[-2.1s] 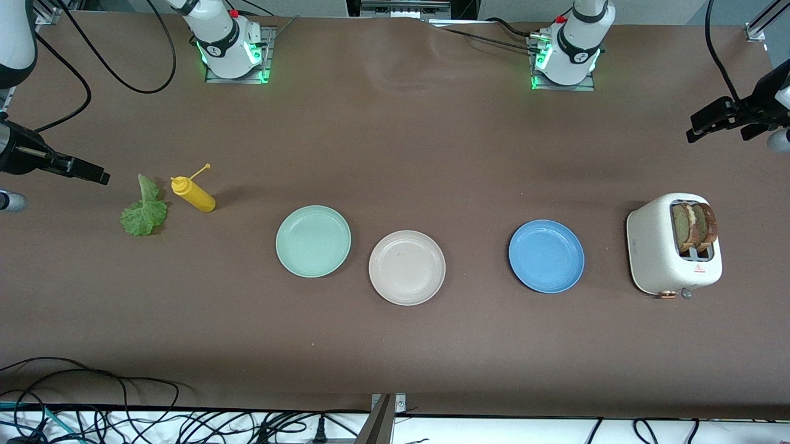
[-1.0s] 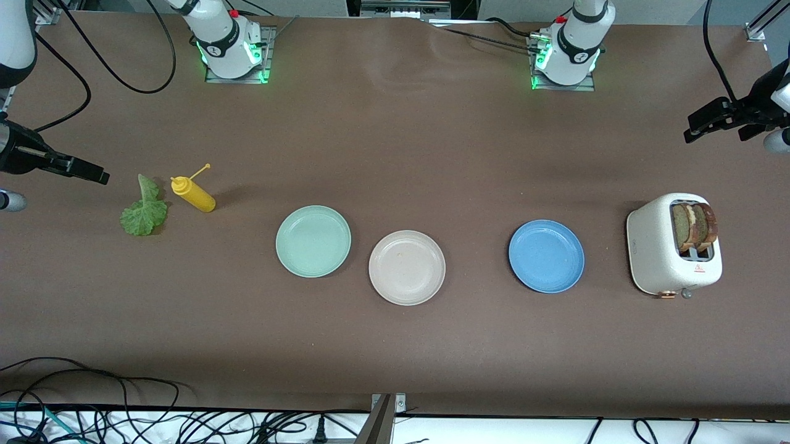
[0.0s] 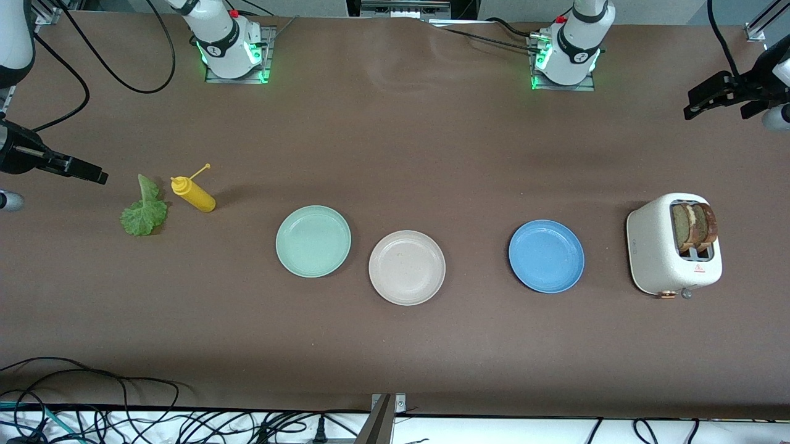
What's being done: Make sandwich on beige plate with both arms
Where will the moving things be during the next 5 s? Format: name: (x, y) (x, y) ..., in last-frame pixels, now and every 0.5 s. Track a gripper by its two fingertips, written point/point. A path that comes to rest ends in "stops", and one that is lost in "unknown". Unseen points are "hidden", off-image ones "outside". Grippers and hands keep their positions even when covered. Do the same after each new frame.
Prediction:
robot's left gripper: (688, 114)/(740, 114) (690, 117)/(742, 115) (702, 122)/(755, 120) (702, 123)/(755, 120) (706, 123)/(758, 120) stops

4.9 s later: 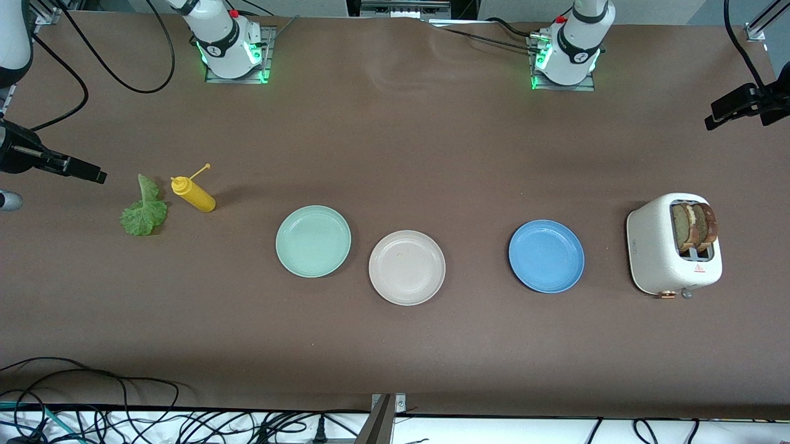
robot's left gripper: (709, 124)/(761, 120) (709, 124)/(761, 120) (709, 124)/(761, 120) (712, 128)/(763, 123) (715, 143)/(766, 136) (719, 151)/(769, 143) (709, 163)/(756, 155) (710, 163)/(758, 155) (703, 180)/(749, 173) (677, 199)/(720, 197) (657, 207)/(696, 205)

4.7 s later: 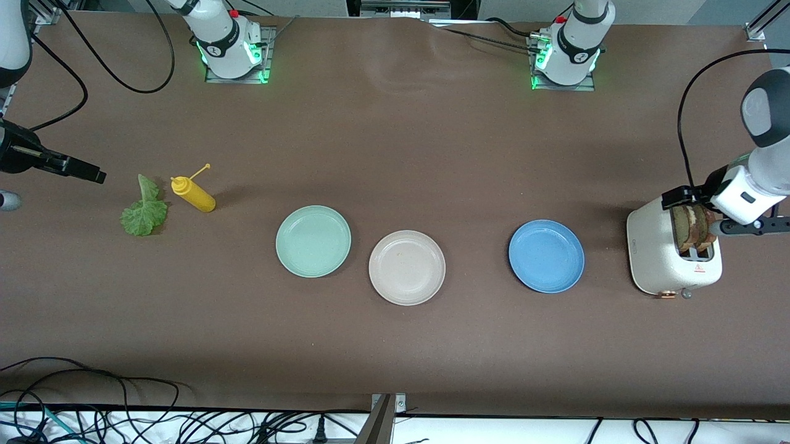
bread slice: (683, 229) (683, 229) (683, 229) (683, 229) (683, 229) (681, 229) (679, 229) (684, 221) (685, 210) (627, 211) (541, 211)
robot's left gripper: (665, 205)/(707, 203) (655, 208)/(694, 206) (666, 212)/(705, 213) (662, 213)/(701, 214) (662, 214)/(694, 215) (667, 214)/(684, 215) (675, 214)/(679, 215) (689, 203)/(692, 204) (702, 182)/(705, 182) (636, 189)/(639, 189) (549, 192)/(551, 193)

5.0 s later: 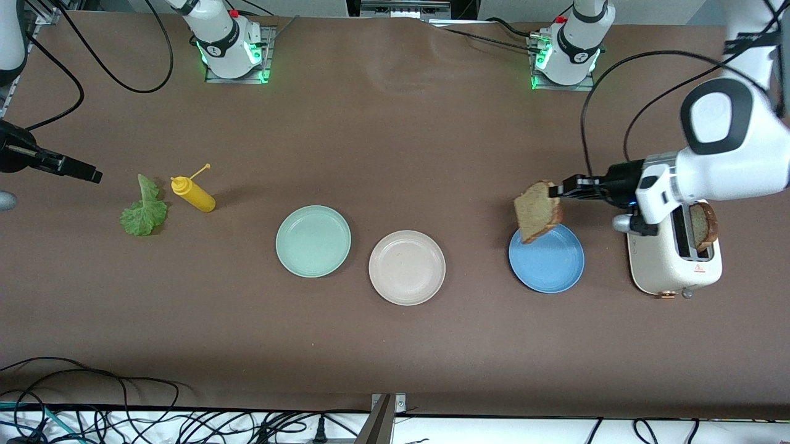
bread slice: (537, 211) (463, 222) (423, 242) (409, 251) (403, 256) (399, 257) (397, 259) (399, 261) (403, 264) stops
robot's left gripper: (546, 193)/(548, 193) (473, 207)/(474, 207) (434, 229)/(435, 229) (418, 240)/(419, 240) (412, 241)/(413, 241) (410, 242)/(411, 243) (404, 243)/(405, 243) (408, 247)/(410, 247) (432, 258)/(444, 262) (465, 269)/(485, 278) (553, 266)/(585, 286)

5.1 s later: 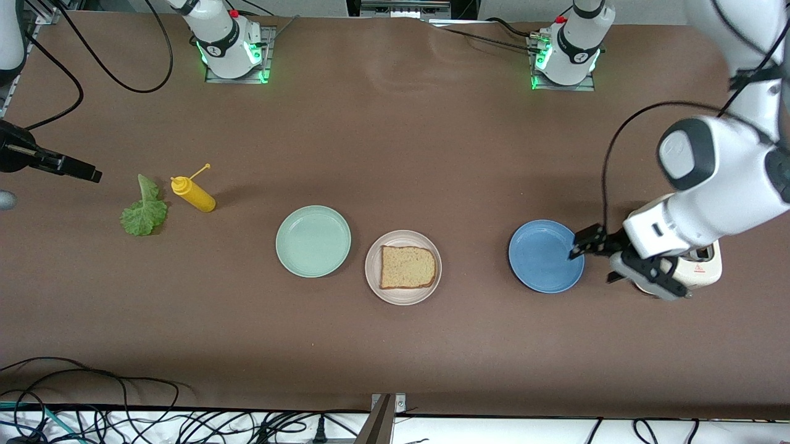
robot's left gripper: (572, 256)/(607, 277) (654, 186)/(699, 206) (663, 134)/(718, 139) (686, 127)/(739, 124) (681, 122)/(731, 115) (678, 124)/(728, 116) (680, 124)/(730, 116) stops
robot's right gripper: (54, 166)/(96, 177) (54, 166)/(96, 177) (54, 166)/(96, 177) (54, 166)/(96, 177) (54, 166)/(96, 177) (54, 166)/(96, 176) (78, 172)/(120, 182) (132, 189)/(171, 197) (184, 207)/(220, 216) (230, 218)/(265, 227) (172, 222)/(209, 228)

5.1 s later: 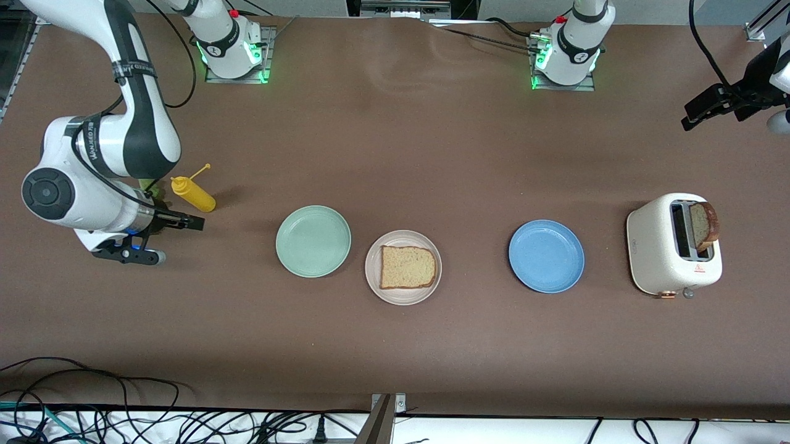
green lettuce leaf: (144, 210) (144, 210) (144, 210) (144, 210) (144, 210) (144, 210) (141, 207) (138, 208) (133, 212) (126, 219) (136, 226)
robot's right gripper: (160, 219)/(197, 225) (128, 197)/(164, 206) (124, 190)/(158, 201) (122, 186)/(155, 196) (120, 187)/(153, 196) (119, 187)/(151, 196) (129, 189)/(149, 195) (139, 192)/(141, 193) (132, 192)/(134, 192) (118, 195)/(120, 196) (163, 204)/(165, 204)

